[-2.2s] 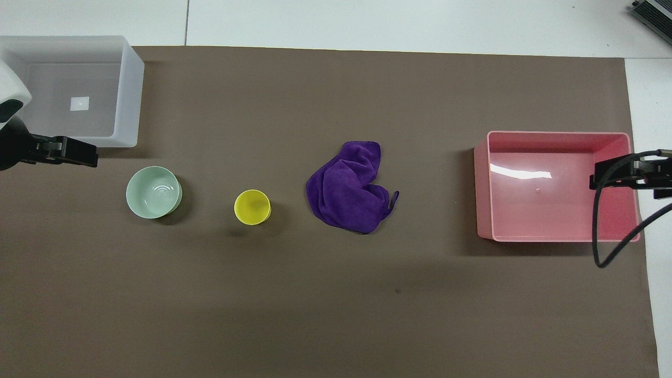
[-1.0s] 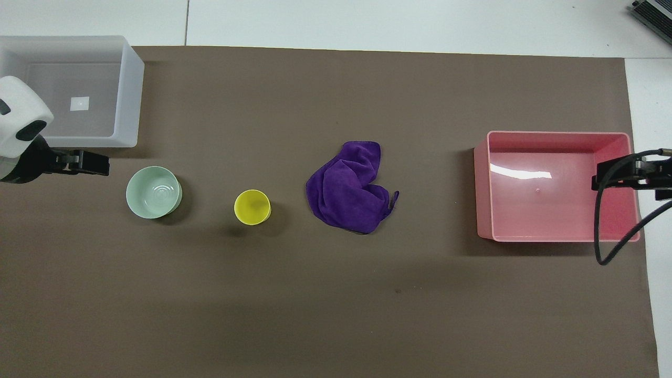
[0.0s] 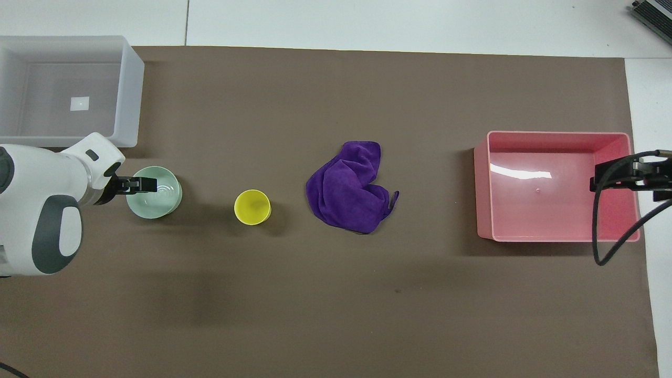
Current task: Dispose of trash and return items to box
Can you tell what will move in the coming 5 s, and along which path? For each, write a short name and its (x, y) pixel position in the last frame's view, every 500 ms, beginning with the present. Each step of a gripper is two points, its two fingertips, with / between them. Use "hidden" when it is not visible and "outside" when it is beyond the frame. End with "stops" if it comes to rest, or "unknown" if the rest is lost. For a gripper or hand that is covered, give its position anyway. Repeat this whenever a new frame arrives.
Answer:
pale green bowl: (153, 192) (153, 192) (154, 188) (127, 163) (89, 114) (79, 82) (81, 87) (83, 95) stops
purple cloth: (350, 189) (350, 189) (350, 189) (350, 189) (350, 189) (350, 189) (350, 189) (350, 189) (350, 189) (351, 188) (387, 185)
robot's left gripper: (151, 186)/(111, 187) (158, 195)/(122, 197) (145, 194)/(139, 194) (104, 163)/(102, 163) (65, 112)/(64, 112) (56, 82)/(54, 82) (59, 90)/(57, 90) (63, 98)/(56, 99) (70, 83)/(29, 87) (131, 105)/(87, 105) (226, 149)/(187, 142)
robot's right gripper: (655, 194)/(595, 185) (654, 195)/(594, 186) (654, 195)/(594, 186) (655, 196)/(595, 187) (618, 185)/(564, 179) (544, 169)/(494, 163) (456, 159)/(414, 153) (393, 170)/(355, 167) (372, 182)/(336, 181) (363, 185)/(351, 185) (391, 175)/(388, 174)

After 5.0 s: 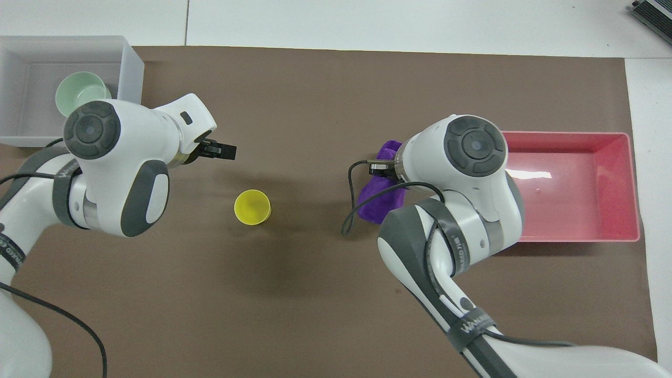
yellow cup: (252, 207) (252, 207) (252, 207) (252, 207) (237, 191) (146, 127) (68, 90) (63, 92) (67, 97) (78, 104) (77, 104)
purple cloth: (387, 185) (430, 186) (489, 174) (559, 177) (548, 188) (531, 193) stops
robot's left gripper: (226, 149)/(187, 142) (246, 186)/(208, 175) (254, 210)/(218, 199) (249, 204)/(237, 203) (226, 189)/(225, 189) (136, 129)/(134, 129) (48, 92)/(46, 92) (35, 89)/(34, 89) (55, 99)/(53, 99) (73, 108)/(61, 110) (82, 92)/(44, 97)
robot's right gripper: (391, 175)/(388, 174) (442, 173)/(438, 172) (508, 161)/(504, 161) (579, 165)/(575, 165) (565, 179)/(562, 179) (554, 190)/(540, 189) (571, 179)/(530, 176) (560, 178)/(514, 171) (584, 173)/(531, 164) (633, 183)/(572, 175) (645, 184)/(584, 179)

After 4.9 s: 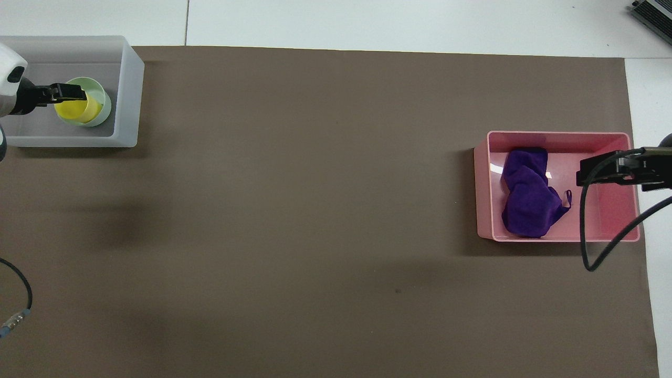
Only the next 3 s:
robot's left gripper: (81, 94)/(44, 100) (109, 102)/(65, 100) (107, 141)/(58, 136) (78, 142)/(22, 135) (72, 148)/(15, 139) (68, 155)/(9, 150) (66, 158)/(6, 153)
robot's right gripper: (643, 184)/(581, 179) (648, 185)/(586, 181) (645, 192)/(585, 189) (645, 196)/(584, 192) stops

